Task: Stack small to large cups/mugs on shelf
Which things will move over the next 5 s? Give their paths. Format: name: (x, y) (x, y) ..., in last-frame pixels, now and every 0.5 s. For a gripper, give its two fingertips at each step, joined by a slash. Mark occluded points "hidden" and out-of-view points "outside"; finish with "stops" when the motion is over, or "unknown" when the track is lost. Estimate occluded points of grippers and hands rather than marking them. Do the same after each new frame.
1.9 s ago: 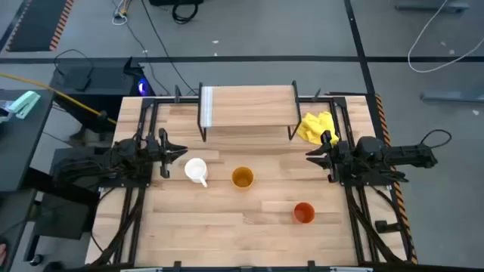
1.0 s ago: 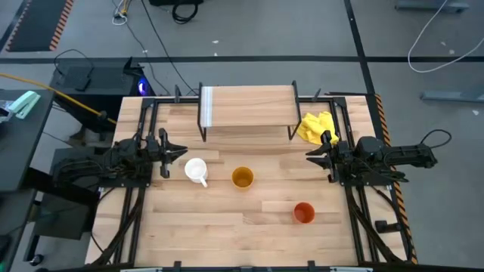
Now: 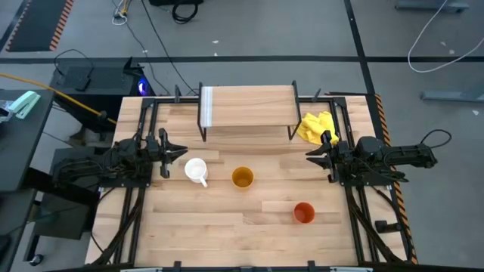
robot's left gripper: (188, 148)/(188, 150) (188, 148)/(188, 151) (187, 146)/(187, 149) (186, 146)/(186, 148) (188, 154)/(188, 156) (188, 159)/(187, 161) stops
robot's right gripper: (305, 159)/(305, 154) (305, 159)/(305, 154) (306, 158)/(305, 154) (308, 155)/(307, 152) (311, 163)/(309, 160) (325, 172)/(321, 170) (305, 182)/(304, 179) (310, 187)/(311, 184) (323, 196)/(325, 193) (324, 197)/(326, 195) (320, 201)/(322, 199)

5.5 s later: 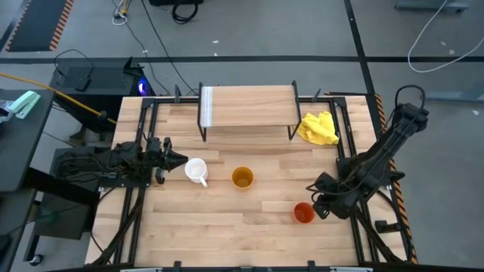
robot's right gripper: (315, 205)/(318, 202) (312, 205)/(314, 202) (312, 206)/(315, 203) (311, 204)/(314, 201) (310, 201)/(312, 198) (306, 196)/(308, 193) (305, 195)/(308, 192) (304, 195)/(307, 192) (287, 184)/(288, 181) (271, 157)/(273, 153) (261, 156)/(262, 153)

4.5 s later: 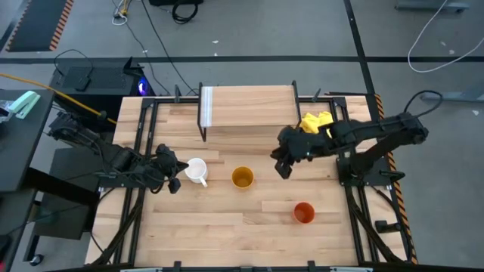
robot's left gripper: (188, 165)/(189, 165) (188, 166)/(188, 166) (187, 167)/(187, 167) (185, 164)/(185, 164) (195, 167)/(195, 167) (216, 173)/(216, 174) (224, 178)/(224, 180) (226, 178)/(226, 181) (227, 179)/(228, 182) stops
robot's right gripper: (271, 157)/(273, 153) (261, 156)/(262, 153) (249, 172)/(251, 169) (233, 164)/(234, 161) (250, 161)/(251, 161) (265, 169)/(265, 168) (258, 179)/(259, 176) (256, 180)/(256, 176) stops

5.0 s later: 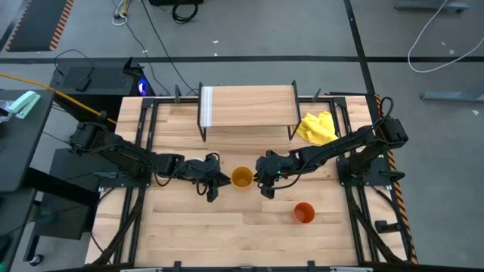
yellow cup: (242, 178) (242, 179) (243, 179) (245, 172) (243, 168) (242, 168) (244, 169) (246, 170) (249, 172) (253, 173) (255, 173)
robot's left gripper: (230, 180)/(231, 183) (230, 180)/(231, 183) (232, 181)/(233, 184) (245, 186)/(246, 190) (242, 189)/(243, 193) (228, 176)/(229, 178) (227, 168)/(228, 170) (233, 167)/(233, 167) (238, 169)/(238, 169) (242, 172)/(242, 172) (242, 175)/(242, 175)
robot's right gripper: (253, 181)/(254, 177) (253, 184)/(253, 180) (253, 184)/(253, 180) (254, 185)/(254, 182) (255, 185)/(256, 182) (254, 175)/(255, 171) (259, 171)/(260, 169) (260, 169)/(260, 169) (267, 166)/(267, 166) (276, 162)/(276, 162) (277, 165)/(277, 165)

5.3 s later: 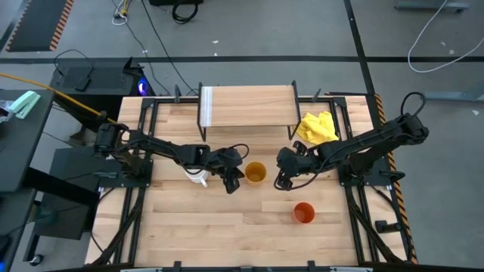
robot's left gripper: (244, 176)/(244, 176) (245, 176)/(245, 176) (236, 179)/(236, 179) (216, 175)/(217, 175) (203, 179)/(204, 179) (193, 181)/(193, 182) (195, 184)/(195, 185) (199, 186)/(199, 187) (201, 185)/(201, 185) (201, 184)/(202, 185) (203, 183)/(205, 184)

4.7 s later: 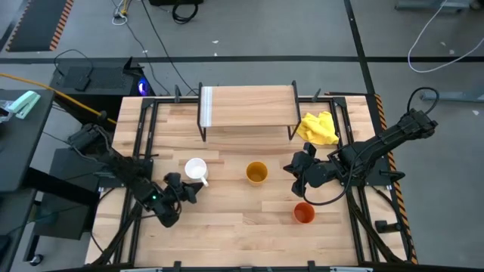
robot's right gripper: (284, 169)/(284, 169) (284, 169)/(284, 168) (269, 169)/(269, 168) (245, 173)/(245, 173) (237, 197)/(236, 197) (226, 190)/(226, 190) (226, 190)/(226, 189) (231, 196)/(231, 195) (233, 207)/(233, 206) (249, 214)/(249, 214) (219, 199)/(219, 198)

